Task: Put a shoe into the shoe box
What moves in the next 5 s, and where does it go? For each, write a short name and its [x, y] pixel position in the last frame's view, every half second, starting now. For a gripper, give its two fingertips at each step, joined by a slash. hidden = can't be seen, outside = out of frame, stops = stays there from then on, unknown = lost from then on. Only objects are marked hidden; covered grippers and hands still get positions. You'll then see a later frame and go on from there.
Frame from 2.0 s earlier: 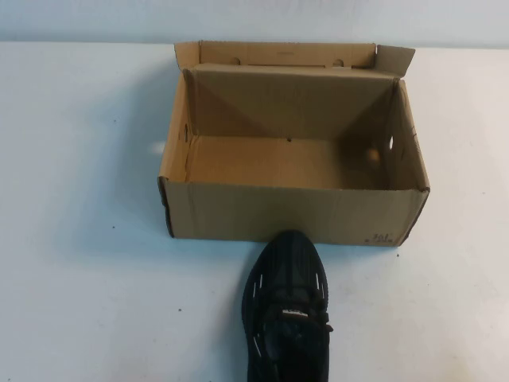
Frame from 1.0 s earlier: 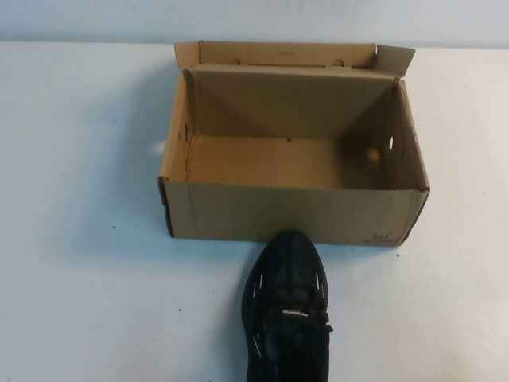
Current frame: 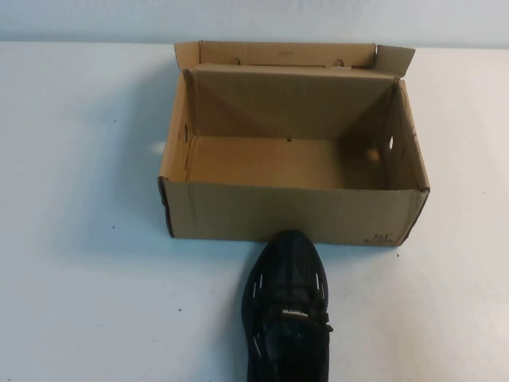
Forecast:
black sneaker: [287, 320] [287, 320] [287, 320] [287, 320] [287, 320] [287, 320] [287, 320] [287, 320] [289, 317] [242, 302] [207, 237]
robot's left gripper: outside outside outside outside outside outside outside outside outside [19, 328]/[19, 328] [7, 239]/[72, 306]
robot's right gripper: outside outside outside outside outside [365, 280]/[365, 279] [296, 329]/[308, 282] [289, 334]/[299, 292] [295, 309]/[296, 305] [255, 258]/[257, 256] [254, 189]/[256, 187]

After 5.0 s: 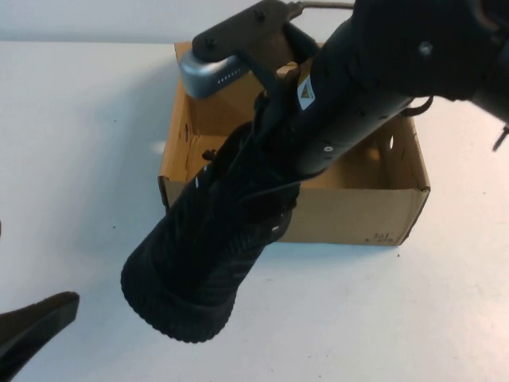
black sneaker: [207, 237] [170, 188] [162, 173] [168, 177] [169, 177] [171, 177] [172, 179] [177, 181] [187, 181] [187, 183] [187, 190]
robot's left gripper: [7, 239]/[72, 306] [63, 198]/[119, 272] [49, 101]/[111, 174] [126, 140]/[169, 208] [155, 143]/[199, 196] [172, 161]/[178, 166] [173, 167]/[178, 172] [170, 158]/[175, 164] [175, 124]/[180, 130] [182, 147]/[185, 155] [181, 170]/[184, 179]
robot's right gripper: [254, 189]/[256, 187] [229, 140]/[231, 139] [206, 134]/[209, 133] [223, 133]/[226, 132] [215, 139]/[218, 138] [217, 139]/[220, 138] [175, 144]/[220, 129] [133, 63]/[176, 34] outside [309, 175]/[321, 130] [368, 234]/[378, 204]

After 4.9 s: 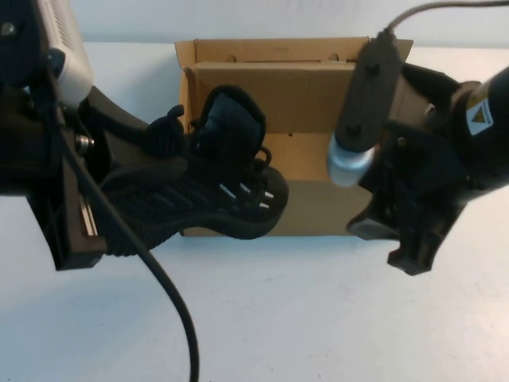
black sneaker: [183, 185] [205, 205] [231, 201] [257, 207] [258, 195] [256, 193] [254, 191] [249, 197] [245, 219] [263, 233] [300, 229]
robot's left gripper: [179, 158]/[182, 166] [207, 176]/[209, 185] [216, 167]/[217, 176] [239, 165]/[241, 172] [242, 149]/[243, 155] [242, 149]/[243, 155] [237, 145]/[239, 152] [237, 146]/[239, 153] [236, 153]/[238, 160] [226, 120]/[251, 174] [180, 13]/[220, 49]
robot's right gripper: [359, 232]/[370, 197] [377, 204]/[380, 188] [390, 90]/[392, 77] [352, 143]/[354, 131] [345, 177]/[349, 137] [339, 183]/[350, 132] [319, 185]/[329, 140] [286, 188]/[292, 146] [286, 194]/[286, 191] [293, 203]/[294, 200] [328, 215]/[329, 212]

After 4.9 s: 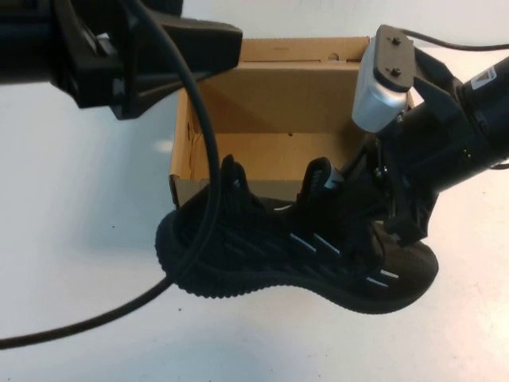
black sneaker: [296, 247] [315, 160] [311, 119] [295, 114] [292, 129] [289, 143] [289, 148] [288, 138] stops
robot's left gripper: [185, 0]/[233, 46] [157, 121]/[158, 121] [120, 186]/[121, 186] [121, 203]/[121, 203] [121, 204]/[122, 204] [122, 206]/[122, 206] [120, 209]/[120, 209] [83, 204]/[83, 204] outside outside outside
robot's right gripper: [320, 218]/[321, 215] [341, 133]/[342, 130] [312, 70]/[313, 68] [292, 92]/[293, 90] [288, 111]/[289, 109] [285, 121]/[286, 119] [281, 89]/[297, 69] outside outside outside outside

